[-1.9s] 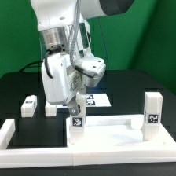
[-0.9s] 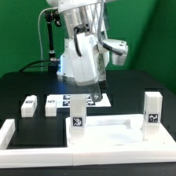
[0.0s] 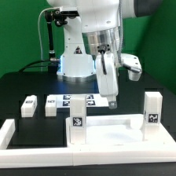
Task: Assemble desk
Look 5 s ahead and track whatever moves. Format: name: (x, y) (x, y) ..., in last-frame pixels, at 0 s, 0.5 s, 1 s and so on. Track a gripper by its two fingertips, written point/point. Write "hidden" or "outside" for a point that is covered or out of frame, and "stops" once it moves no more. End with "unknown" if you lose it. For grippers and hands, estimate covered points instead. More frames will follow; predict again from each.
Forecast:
white desk top with legs: (113, 132) (113, 132) (113, 132) (113, 132) (113, 132) (113, 131) (113, 131) (107, 128) (104, 126) (106, 124) (101, 124)
gripper: (114, 96)/(114, 106) (103, 110)/(104, 117) (109, 119)/(112, 126) (105, 120)/(109, 128) (106, 123)/(108, 125) (107, 124)/(107, 124) (107, 124)/(107, 124) (92, 120)/(93, 121) (83, 120)/(85, 120) (79, 122)/(81, 122) (81, 127)/(83, 127)

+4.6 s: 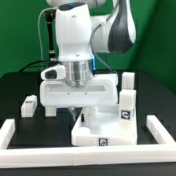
white desk top with legs: (107, 124) (100, 124) (93, 124) (94, 124) (97, 125) (106, 128) (109, 128) (113, 130) (113, 131) (113, 132) (113, 133)
gripper: (79, 122)/(81, 122) (81, 127)/(83, 126) (77, 130)/(78, 129) (85, 134)/(85, 133) (98, 139)/(98, 138) (108, 142)/(108, 141) (108, 142)/(108, 141) (117, 142)/(117, 141) (114, 145)/(114, 142) (115, 149)/(112, 139) (115, 149)/(112, 138)

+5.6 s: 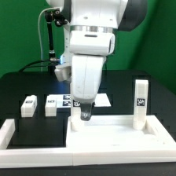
gripper: (86, 119)/(89, 110) (84, 121)/(88, 111) (32, 101)/(48, 92) (25, 100)/(51, 93) (12, 98)/(41, 94) (11, 100)/(38, 99) (11, 98)/(31, 101) (26, 98)/(44, 100) (31, 98)/(49, 101) (33, 101)/(52, 104) (37, 102)/(55, 105)

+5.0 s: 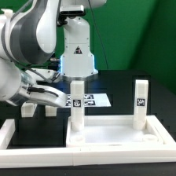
white desk leg: (51, 106) (51, 106) (51, 105) (53, 105) (54, 104) (54, 98) (57, 86) (78, 73) (98, 76) (119, 79) (135, 83)
gripper: (37, 102)/(55, 105) (42, 106)/(60, 109) (45, 106)/(60, 109) (48, 107)/(56, 108) (48, 107)/(56, 108) (43, 92)/(51, 92) (41, 88)/(50, 88) (79, 60)/(89, 61) (100, 62)/(111, 62) (113, 54)/(126, 53) (141, 61)/(155, 59)

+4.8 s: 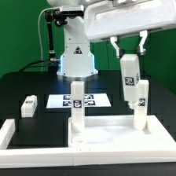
white desk leg: (131, 81) (140, 86) (146, 88) (151, 87) (162, 91) (159, 96) (155, 105) (155, 109) (156, 111) (155, 112) (155, 114)
gripper: (127, 57)/(140, 55) (140, 63)/(155, 62) (139, 63)/(154, 62) (142, 60)/(157, 59) (159, 66)/(173, 65) (156, 70)/(171, 69) (152, 80)/(167, 80) (153, 84)/(168, 84) (154, 86)/(169, 85) (154, 86)/(168, 86) (154, 89)/(169, 89)

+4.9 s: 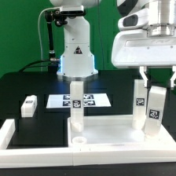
white desk leg: (155, 114) (156, 114) (154, 114) (154, 115) (154, 115) (154, 115) (153, 115) stops
gripper: (154, 89)/(168, 89) (155, 90)/(169, 90) (152, 89)/(167, 89) (153, 90)/(167, 90) (145, 91)/(174, 90) (144, 91)/outside (136, 88)/(168, 88) (130, 81)/(163, 82) (134, 83)/(168, 81) (131, 83)/(165, 82) (136, 98)/(170, 98)

